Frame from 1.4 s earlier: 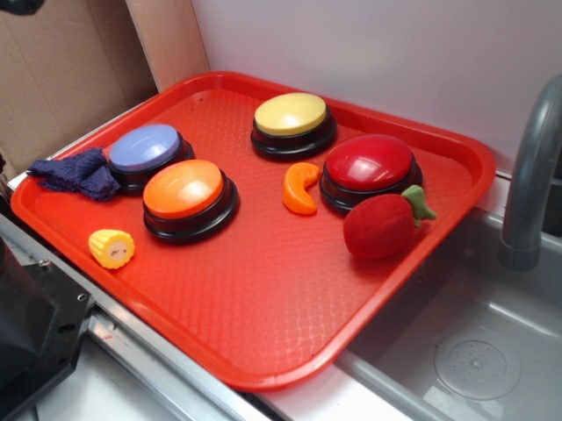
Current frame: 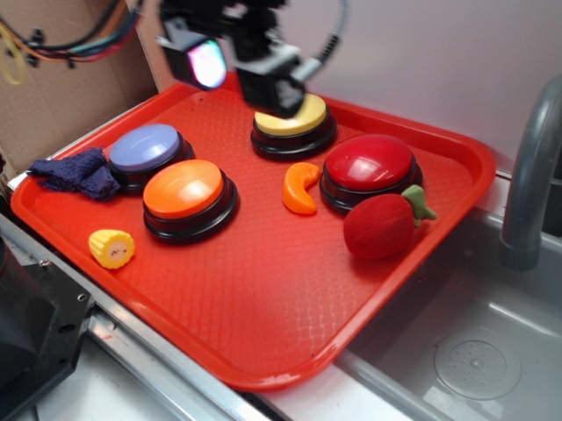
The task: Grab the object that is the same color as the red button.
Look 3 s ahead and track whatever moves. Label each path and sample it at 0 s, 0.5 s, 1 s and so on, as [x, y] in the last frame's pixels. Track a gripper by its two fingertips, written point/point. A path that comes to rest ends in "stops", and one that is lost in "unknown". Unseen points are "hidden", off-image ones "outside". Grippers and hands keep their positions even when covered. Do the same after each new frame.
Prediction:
red plush fruit with green stem: [385, 224] [385, 226] [385, 228] [385, 230] [381, 231] [340, 187] [300, 142]
robot's right gripper: [212, 90]/[274, 107] [302, 147]/[371, 159] [339, 201]/[408, 220] [350, 222]/[418, 241] [361, 230]/[404, 244] [333, 192]/[366, 204] [243, 99]/[270, 113]

